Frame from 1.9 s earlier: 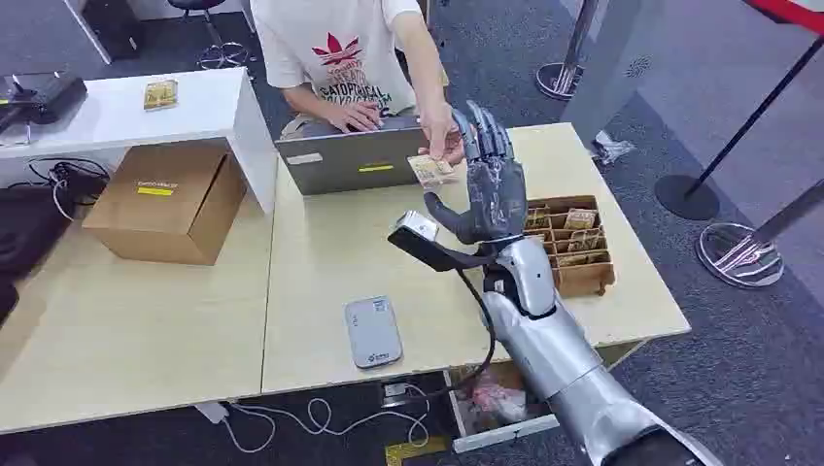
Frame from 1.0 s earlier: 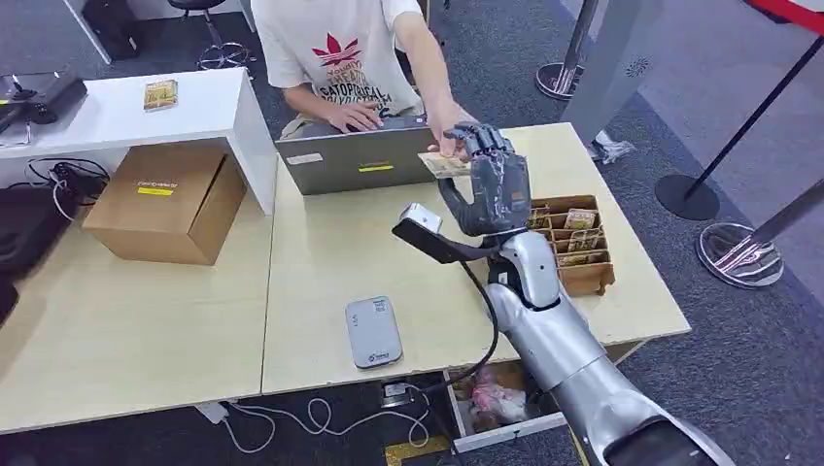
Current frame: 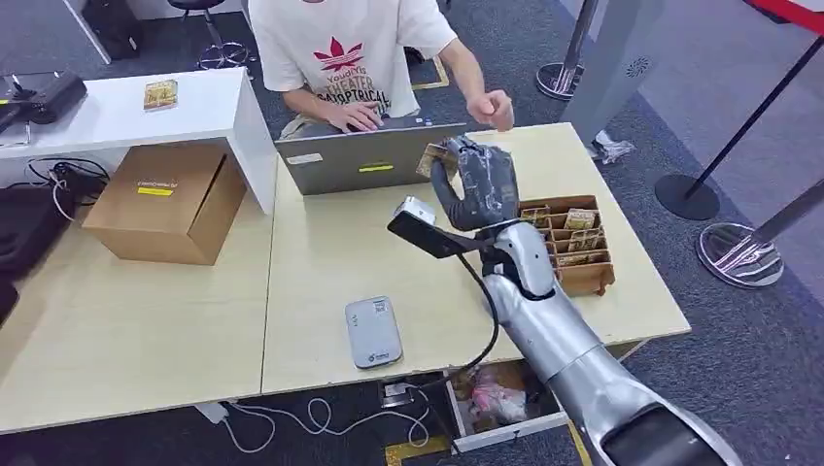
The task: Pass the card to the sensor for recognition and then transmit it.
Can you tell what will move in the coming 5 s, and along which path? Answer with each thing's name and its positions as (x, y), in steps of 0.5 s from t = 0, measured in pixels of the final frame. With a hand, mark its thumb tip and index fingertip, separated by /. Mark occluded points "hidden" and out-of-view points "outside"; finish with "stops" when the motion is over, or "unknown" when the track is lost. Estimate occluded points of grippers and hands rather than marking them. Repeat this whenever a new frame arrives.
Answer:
yellow printed card: (436, 162) (377, 237) (349, 287) (340, 321) (357, 328) (367, 327) (367, 324) (350, 316) (328, 307) (316, 288) (342, 227)
robot hand: (436, 162)/(444, 144) (376, 238)/(379, 212) (354, 288)/(347, 263) (348, 323)/(337, 300) (361, 332)/(351, 310) (367, 335)/(357, 313) (367, 330)/(361, 309) (351, 319)/(344, 295) (332, 305)/(323, 280) (322, 283)/(312, 255) (349, 225)/(344, 191)
human hand on the right: (492, 112)/(503, 127) (511, 156)/(519, 163) (511, 157)/(519, 165) (510, 157)/(518, 166) (508, 159)/(516, 168) (507, 162)/(514, 171) (507, 162)/(514, 171) (507, 161)/(514, 170) (507, 160)/(516, 169) (500, 158)/(509, 168) (461, 149)/(475, 162)

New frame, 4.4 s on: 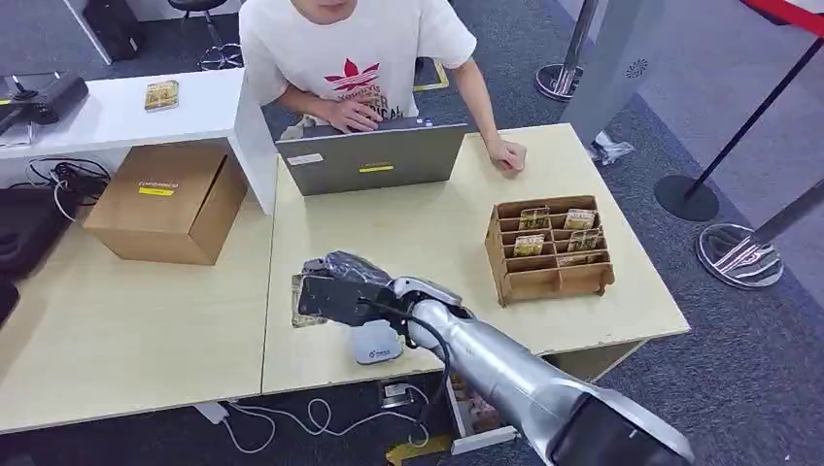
yellow printed card: (310, 300) (336, 239) (363, 178) (389, 117) (377, 120) (361, 83) (431, 91) (488, 122) (489, 140) (483, 150) (484, 153)
robot hand: (317, 295)/(305, 268) (344, 236)/(338, 204) (371, 178)/(370, 140) (398, 120)/(403, 76) (388, 121)/(395, 75) (375, 131)/(390, 57) (364, 134)/(378, 53) (372, 148)/(384, 73) (413, 177)/(425, 106) (465, 204)/(477, 138) (497, 216)/(511, 153)
human hand on the right: (507, 160)/(516, 169) (469, 151)/(482, 163) (430, 142)/(448, 157) (391, 133)/(413, 152) (364, 121)/(382, 148) (367, 86)/(383, 102) (429, 92)/(449, 97) (478, 122)/(495, 123) (480, 140)/(493, 141) (475, 151)/(489, 151) (477, 153)/(490, 151)

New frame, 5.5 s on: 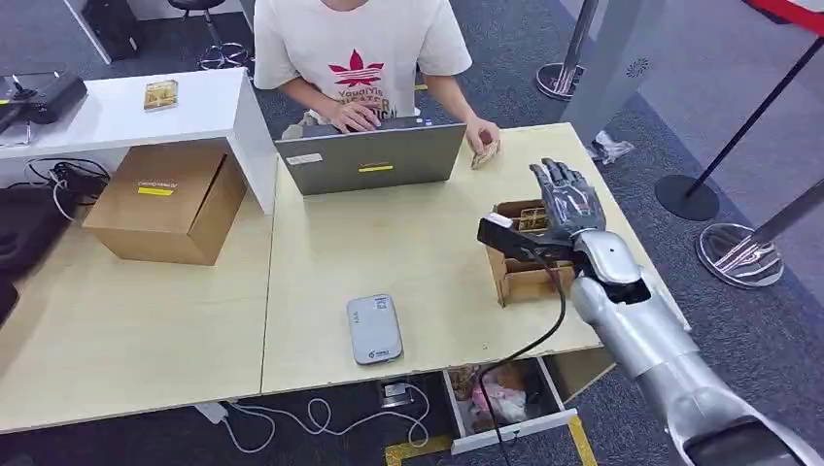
robot hand: (515, 229)/(532, 166) (527, 241)/(542, 183) (533, 239)/(543, 197) (535, 239)/(540, 209) (523, 239)/(526, 215) (514, 237)/(515, 215) (514, 237)/(513, 214) (518, 231)/(517, 208) stops

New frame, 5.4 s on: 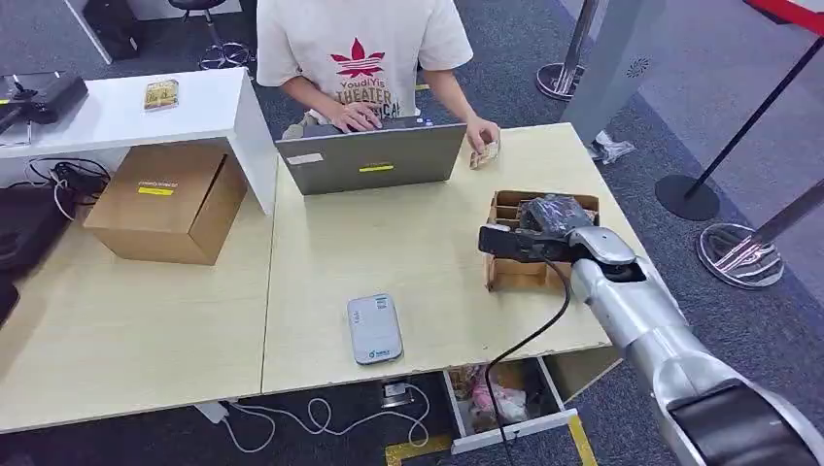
robot hand: (523, 228)/(521, 209) (528, 225)/(527, 206) (530, 205)/(532, 185) (529, 175)/(534, 152) (524, 176)/(525, 138) (518, 193)/(514, 141) (513, 207)/(511, 162) (511, 211)/(509, 176) (513, 218)/(509, 190) (515, 225)/(512, 201) (519, 226)/(517, 206)

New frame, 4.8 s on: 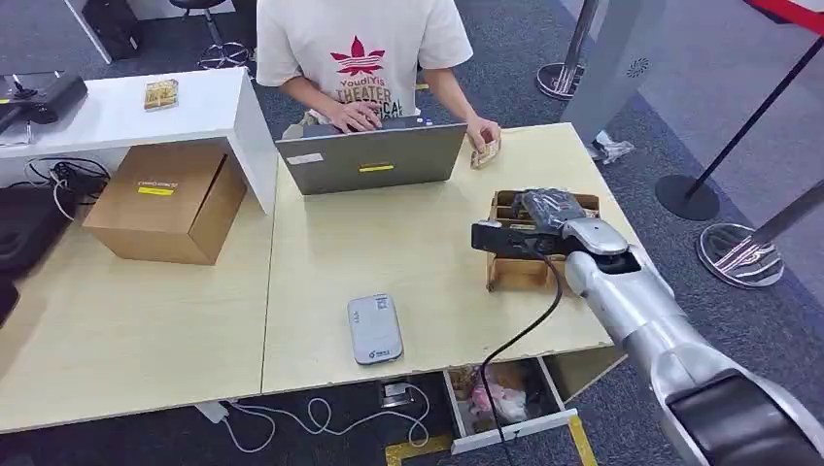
yellow printed card: (523, 236) (525, 238) hidden hidden hidden (528, 270) hidden hidden hidden hidden hidden
robot hand: (518, 225)/(515, 203) (521, 228)/(520, 210) (521, 228)/(521, 209) (524, 217)/(525, 199) (525, 203)/(527, 184) (526, 187)/(530, 168) (526, 158)/(530, 137) (525, 126)/(529, 103) (517, 106)/(521, 82) (500, 104)/(504, 81) (491, 117)/(493, 80)
human hand on the right: (483, 152)/(497, 148) (484, 152)/(498, 148) (484, 152)/(498, 148) (483, 152)/(497, 148) (483, 152)/(497, 148) (483, 152)/(497, 148) (491, 138)/(507, 136) (502, 121)/(519, 122) (503, 112)/(521, 119) (490, 116)/(507, 134) (480, 113)/(492, 112)

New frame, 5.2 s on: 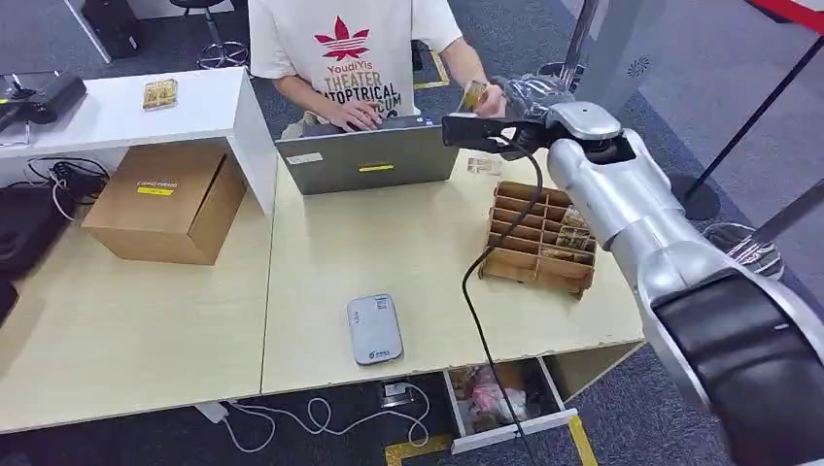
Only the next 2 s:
yellow printed card: (474, 99) hidden hidden (473, 163) (472, 163)
robot hand: (489, 126)/(491, 80) (482, 143)/(488, 86) (494, 164)/(506, 100) (529, 196)/(546, 131) (545, 219)/(563, 156)
human hand on the right: (478, 109)/(487, 93) (481, 137)/(494, 135) (476, 156)/(494, 165) (463, 161)/(486, 174) (460, 161)/(484, 176)

